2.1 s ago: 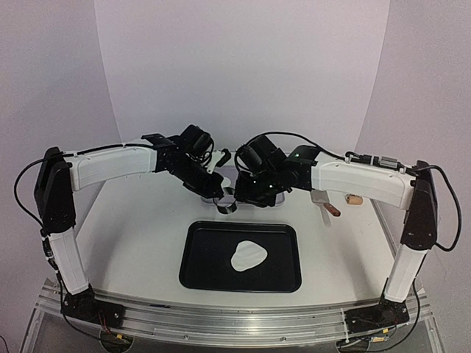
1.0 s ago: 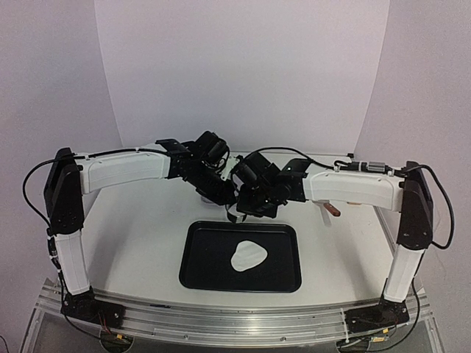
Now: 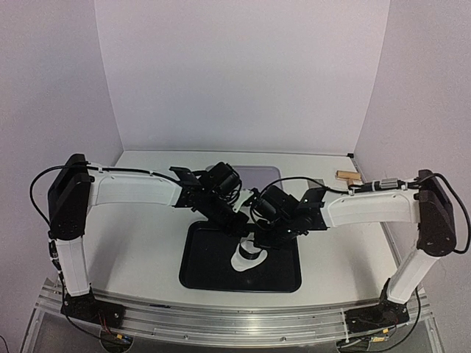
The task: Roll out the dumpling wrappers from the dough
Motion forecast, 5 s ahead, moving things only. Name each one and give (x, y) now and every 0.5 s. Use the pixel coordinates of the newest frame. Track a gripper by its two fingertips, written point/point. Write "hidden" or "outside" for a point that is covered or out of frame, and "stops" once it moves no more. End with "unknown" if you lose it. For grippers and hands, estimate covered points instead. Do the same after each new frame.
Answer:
robot's left gripper: (246, 236)/(246, 236) (249, 242)/(249, 242) (244, 242)/(244, 242) stops

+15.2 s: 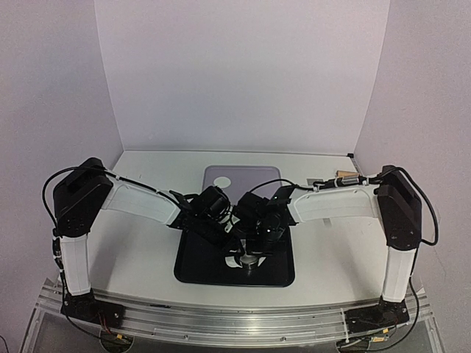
metal ring cutter: (249, 258) (249, 260) (248, 261) (247, 261) (247, 261) (247, 254) (247, 243) (260, 219) (274, 196) (318, 239) (337, 257)
robot's left gripper: (236, 251)/(241, 256) (236, 251)/(241, 256) (241, 251)/(243, 253) (240, 253)/(241, 254) (242, 251)/(242, 251) (243, 245)/(243, 245) (243, 231)/(243, 231) (228, 188)/(237, 194) (203, 164)/(211, 166) (185, 177)/(195, 179) (183, 186)/(193, 189)
robot's right gripper: (259, 255)/(259, 255) (258, 256)/(258, 256) (258, 257)/(258, 257) (257, 259)/(257, 259) (257, 258)/(257, 258) (258, 251)/(258, 251) (258, 237)/(258, 237) (254, 195)/(254, 195) (280, 192)/(280, 192) (324, 238)/(324, 238) (346, 254)/(348, 255)

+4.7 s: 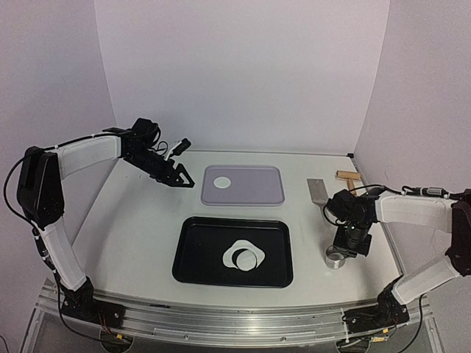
metal spatula with wooden handle: (322, 196) (322, 196) (322, 196) (322, 196) (322, 196) (321, 186) (313, 156) (297, 184) (284, 220) (267, 229) (268, 234)
robot's left gripper: (183, 183)/(193, 186) (183, 186)/(193, 189) (187, 200)/(194, 207) (199, 204)/(203, 214) (199, 204)/(203, 213) (203, 205)/(206, 217) (211, 216)/(211, 227) (212, 224)/(212, 226) stops
robot's right gripper: (345, 255)/(345, 255) (339, 249)/(355, 254) (333, 199)/(358, 206) (320, 203)/(341, 206) (321, 213)/(334, 214) (329, 212)/(334, 212) (335, 183)/(340, 180) (335, 199)/(338, 193) (334, 214)/(333, 208) (312, 220)/(310, 214) (314, 223)/(312, 218)

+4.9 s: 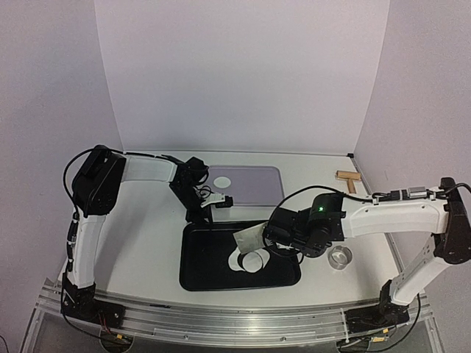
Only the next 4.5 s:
flattened white dough sheet: (249, 257) (246, 253) (243, 250) stops
metal spatula with wooden handle: (269, 234) (265, 230) (262, 225) (268, 225) (280, 229) (287, 228) (286, 231) (288, 226) (290, 219) (280, 231)
robot's right gripper: (314, 224)/(312, 218) (314, 220)/(312, 215) (307, 216)/(305, 210) (294, 217)/(292, 211) (327, 219)/(325, 213) (332, 222)/(330, 216) (331, 225)/(330, 219) (340, 217)/(338, 212) (336, 209)/(335, 203) (331, 221)/(330, 215)

